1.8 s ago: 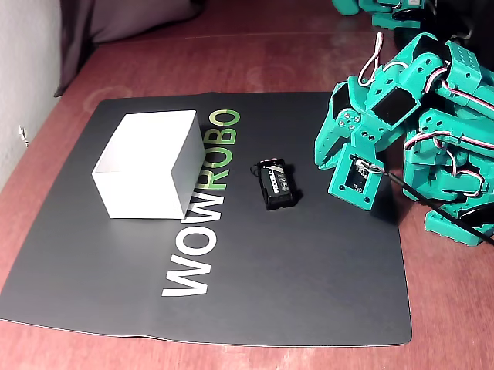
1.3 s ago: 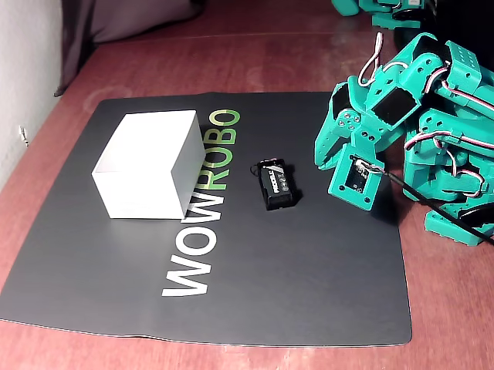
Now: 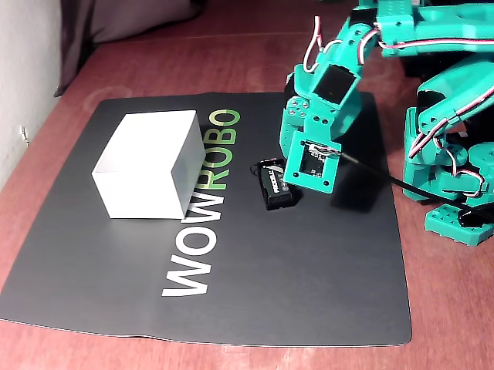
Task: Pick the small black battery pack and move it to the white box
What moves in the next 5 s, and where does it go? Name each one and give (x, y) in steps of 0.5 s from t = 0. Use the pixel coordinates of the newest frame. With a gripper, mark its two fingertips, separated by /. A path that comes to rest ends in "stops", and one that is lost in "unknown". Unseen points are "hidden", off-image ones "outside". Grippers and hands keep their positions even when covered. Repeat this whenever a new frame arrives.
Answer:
gripper: (279, 162)/(279, 162) (267, 160)/(268, 148) (285, 170)/(287, 149) (297, 179)/(299, 158) (284, 177)/(286, 156) (286, 185)/(288, 164) (283, 190)/(285, 169) (286, 200)/(287, 178) (278, 198)/(279, 177) (278, 198)/(279, 177) (278, 199)/(278, 187)

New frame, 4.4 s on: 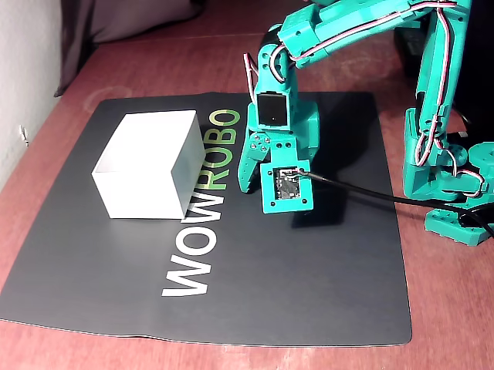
small black battery pack: (276, 184) hidden hidden hidden hidden (255, 162) (210, 129) hidden hidden hidden hidden
gripper: (278, 198)/(279, 177) (277, 199)/(277, 186) (278, 199)/(278, 187) (278, 199)/(278, 187) (273, 194)/(273, 183) (252, 173)/(253, 161) (205, 139)/(207, 128) (160, 113)/(164, 103) (141, 123)/(146, 112) (144, 130)/(148, 119) (143, 130)/(152, 107)

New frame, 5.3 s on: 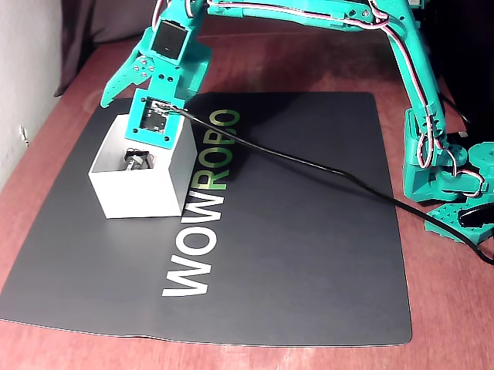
gripper: (143, 130)/(153, 107) (158, 123)/(162, 112) (215, 114)/(217, 105) (273, 149)/(274, 140) (301, 171)/(301, 162) (305, 177)/(306, 167) stops

